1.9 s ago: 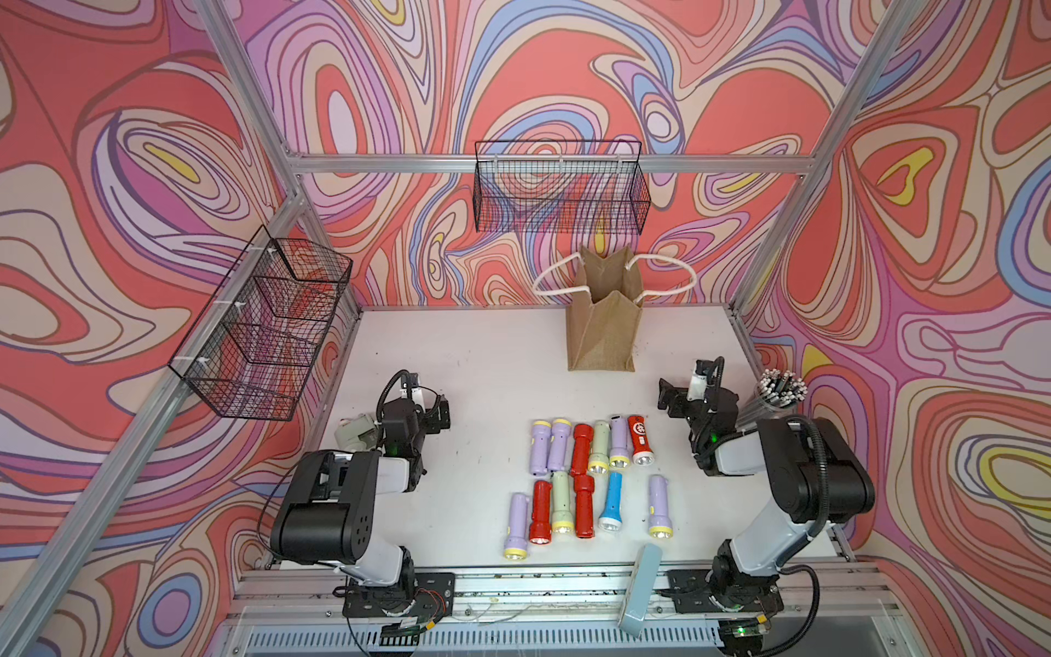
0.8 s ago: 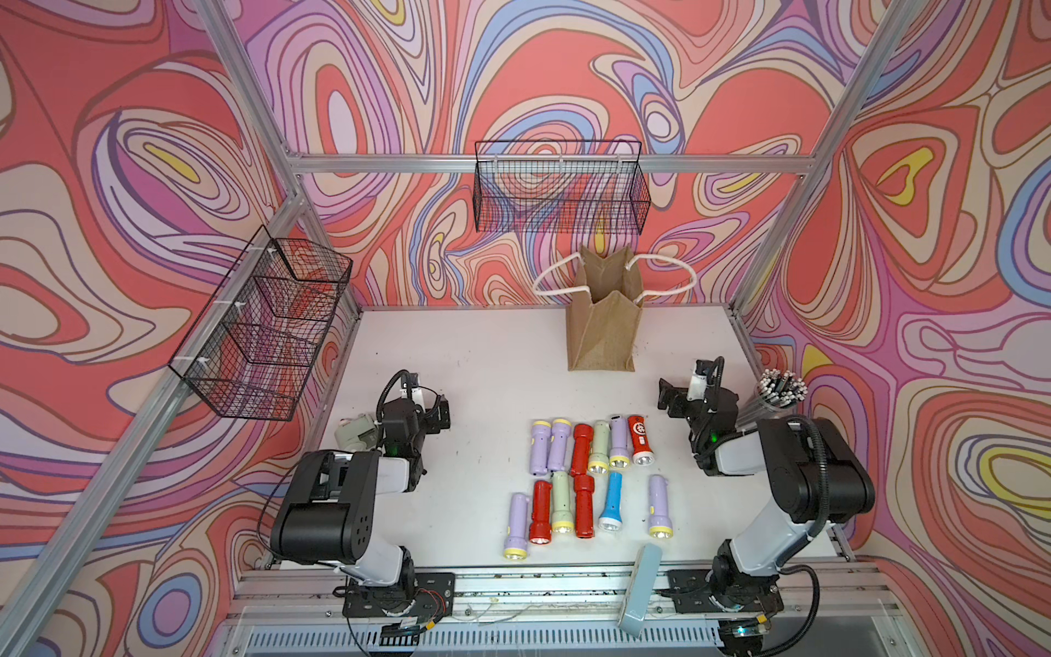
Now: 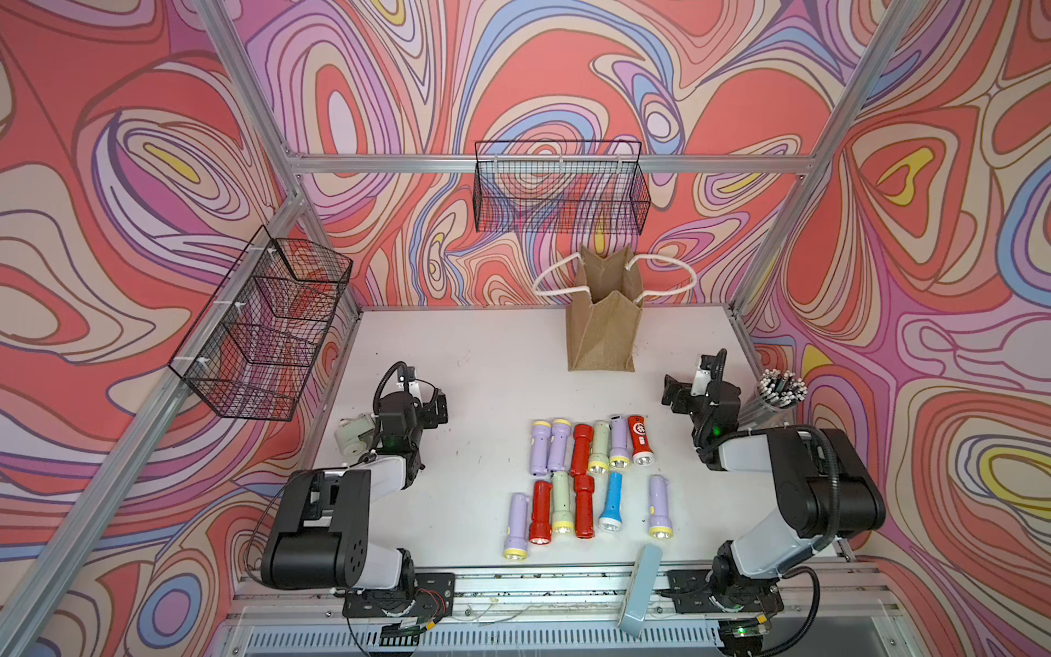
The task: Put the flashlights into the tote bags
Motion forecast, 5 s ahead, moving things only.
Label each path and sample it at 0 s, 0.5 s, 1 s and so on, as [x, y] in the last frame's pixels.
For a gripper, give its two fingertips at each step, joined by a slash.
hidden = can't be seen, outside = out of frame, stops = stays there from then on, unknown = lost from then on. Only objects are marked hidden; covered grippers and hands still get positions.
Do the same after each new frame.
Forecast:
brown tote bag with white handles: [606, 310] [606, 310] [606, 310] [606, 310] [606, 310] [603, 312] [582, 317] [547, 329] [504, 344] [482, 350] [477, 352]
left gripper: [443, 394]/[445, 420] [431, 353]/[437, 380] [431, 343]/[438, 372] [434, 340]/[441, 369] [438, 338]/[445, 366] [436, 337]/[444, 366] [435, 338]/[443, 366] [435, 338]/[443, 366] [436, 337]/[446, 364] [442, 324]/[451, 349] [448, 318]/[455, 340]
right gripper: [667, 376]/[663, 402] [684, 338]/[676, 362] [675, 304]/[672, 327] [656, 287]/[656, 306] [640, 291]/[637, 307] [634, 293]/[630, 309] [611, 301]/[608, 314] [577, 312]/[576, 322] [535, 323]/[535, 332] [510, 330]/[511, 338] [503, 332]/[505, 340]

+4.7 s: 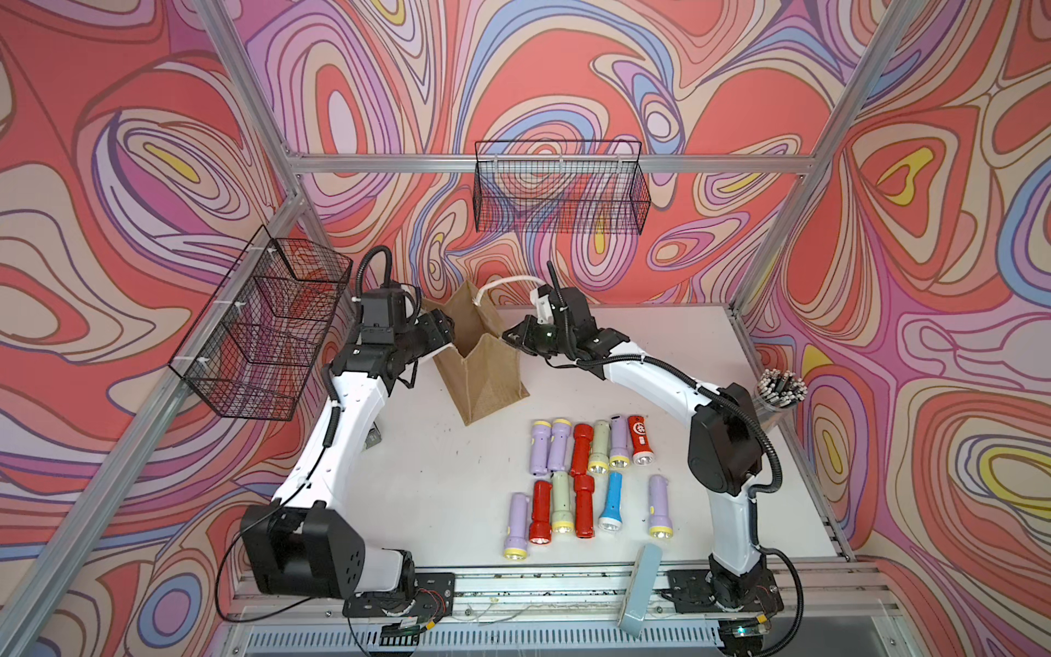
brown tote bag with white handles: [478, 351] [476, 353] [474, 357] [473, 367] [472, 396] [468, 419] [461, 427] stops
left gripper: [445, 314]/[453, 338] [450, 320]/[457, 342] [453, 328]/[454, 342] [451, 336]/[450, 349] [445, 364]/[444, 378] [437, 386]/[436, 401] [427, 402]/[427, 417] [425, 404]/[425, 417] [425, 401]/[425, 416] stops
right gripper: [504, 332]/[506, 340] [502, 332]/[504, 340] [504, 332]/[506, 341] [536, 329]/[536, 344] [589, 338]/[587, 362] [631, 358]/[627, 387] [655, 401]/[649, 429] [663, 443]/[655, 473] [650, 473]/[670, 488] [644, 483]/[670, 493] [645, 486]/[671, 494]

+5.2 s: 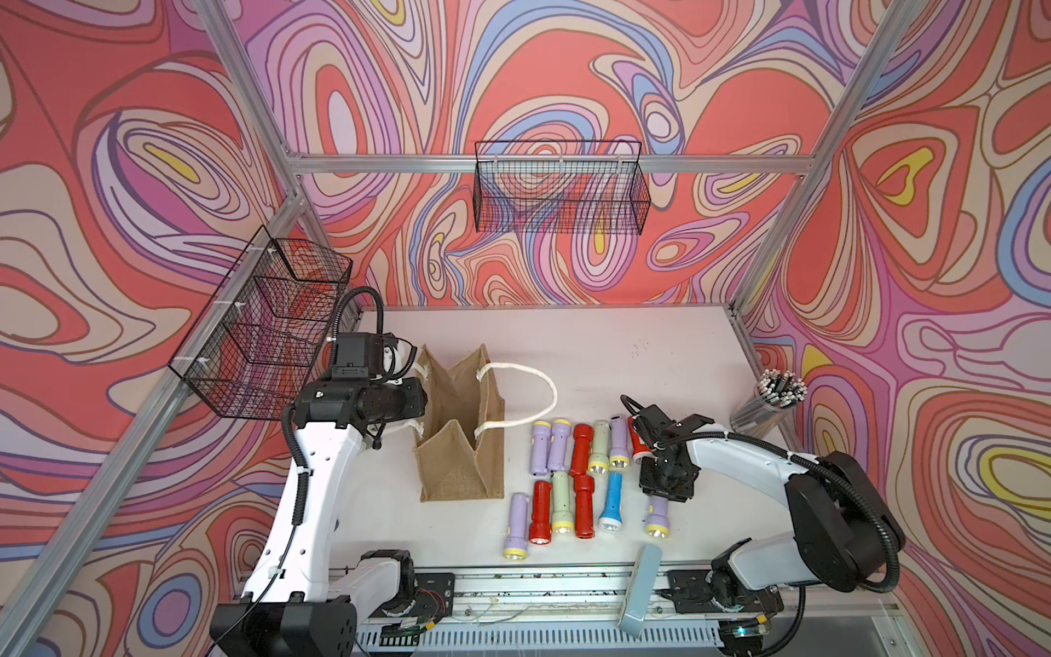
purple flashlight: [659, 506] [667, 493] [666, 436] [605, 397] [532, 368] [488, 350] hidden hidden hidden hidden hidden
right gripper: [645, 488]/[672, 494] [653, 475]/[679, 483] [654, 419]/[677, 429] [594, 381]/[617, 390] [521, 351]/[542, 360] [475, 343]/[496, 352] [471, 369]/[491, 377] [467, 394]/[486, 402] [465, 409]/[484, 418] stops

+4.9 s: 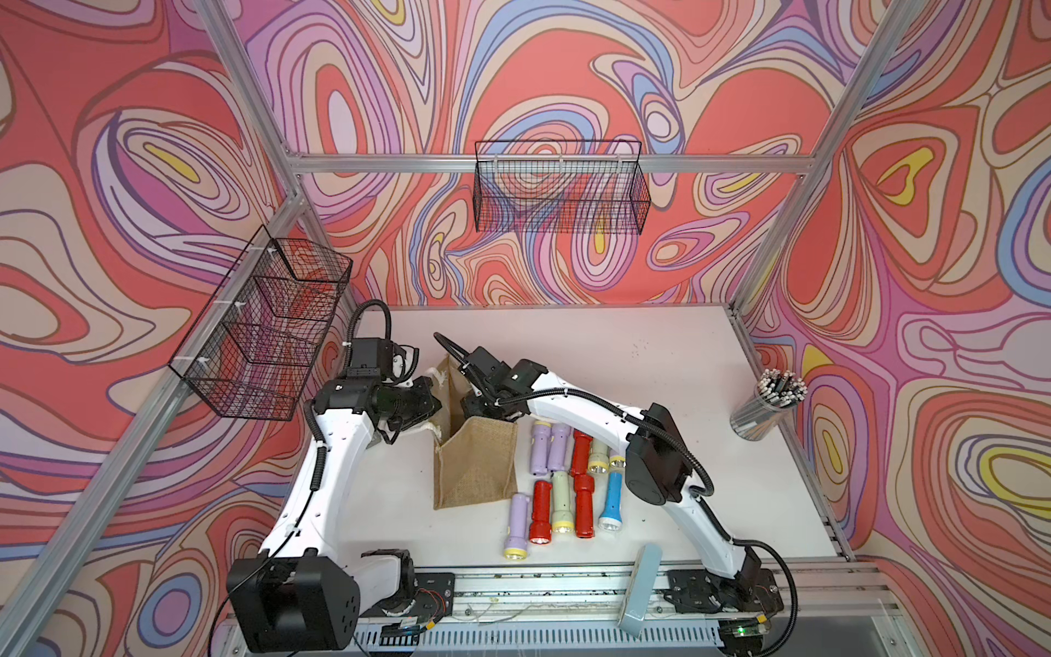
red flashlight with white rim: hidden [639, 439] [639, 439] [639, 439] [639, 439] [639, 439] [640, 439] [644, 440] [650, 438] [662, 421] [648, 381]
right gripper: [465, 407]/[488, 419] [463, 394]/[479, 414] [498, 351]/[506, 381] [594, 357]/[594, 385] [629, 392]/[642, 408] [631, 419]/[651, 428] [632, 426]/[652, 433] [634, 429]/[654, 434] [639, 427]/[658, 432] [650, 412]/[672, 417] [635, 374]/[658, 379]

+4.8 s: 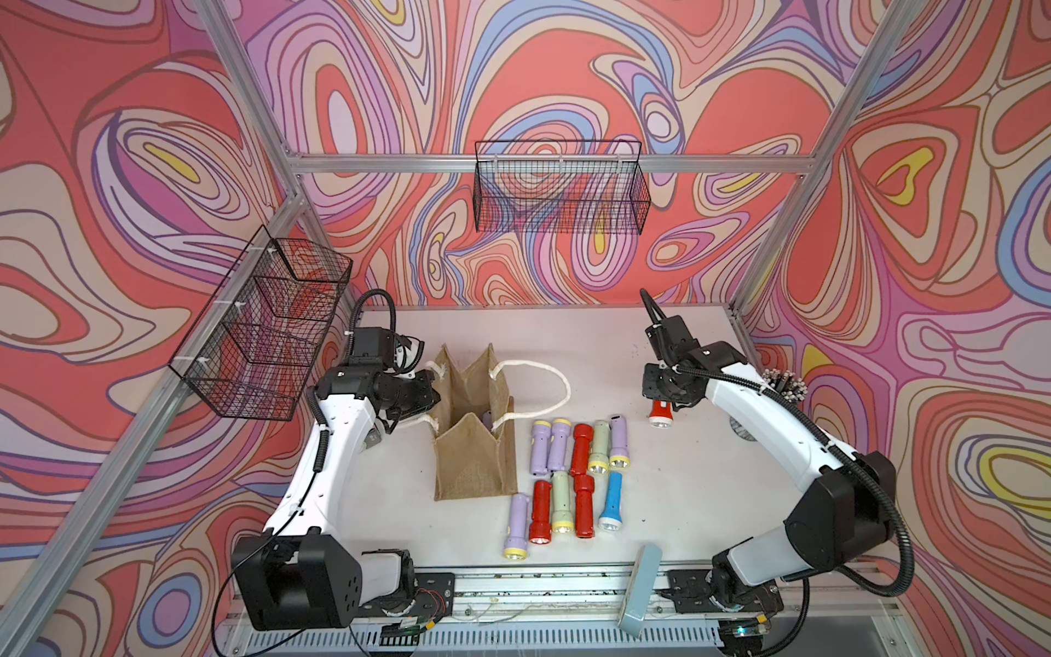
red flashlight with white rim: [662, 399] [627, 355] [564, 334] [498, 360] [470, 386] [464, 403] [471, 416] [473, 420] hidden hidden hidden
right gripper: [649, 391]/[672, 396] [615, 348]/[637, 354] [551, 325]/[572, 335] [482, 350]/[505, 361] [456, 377]/[478, 386] [453, 396]/[473, 405] [462, 411]/[480, 420] [464, 417]/[483, 426] [465, 421]/[486, 432] [466, 410]/[485, 425] [482, 377]/[495, 402]

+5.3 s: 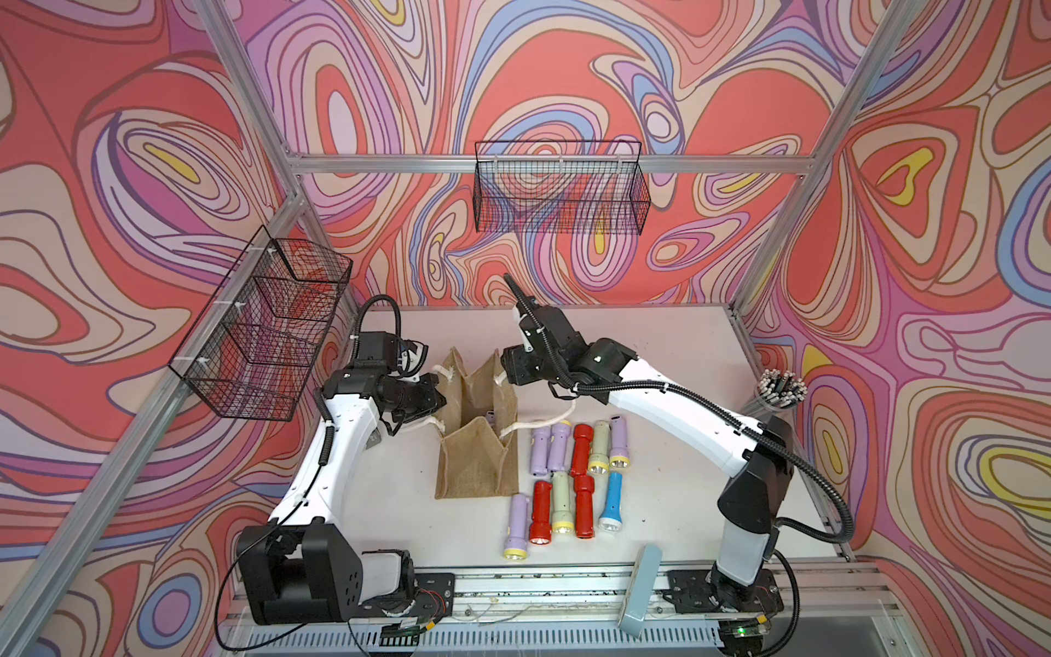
purple flashlight: [619, 442] [619, 442] [619, 442] [619, 442] [619, 442] [626, 444] [633, 445] [638, 444] [641, 396] [585, 358] [532, 333]
right gripper: [504, 351]/[512, 381] [580, 337]/[578, 366] [622, 373]/[621, 395] [618, 410]/[636, 420] [612, 423]/[632, 432] [616, 430]/[638, 437] [621, 433]/[644, 440] [625, 432]/[648, 437] [628, 386]/[651, 392] [571, 346]/[594, 357] [517, 320]/[540, 335]

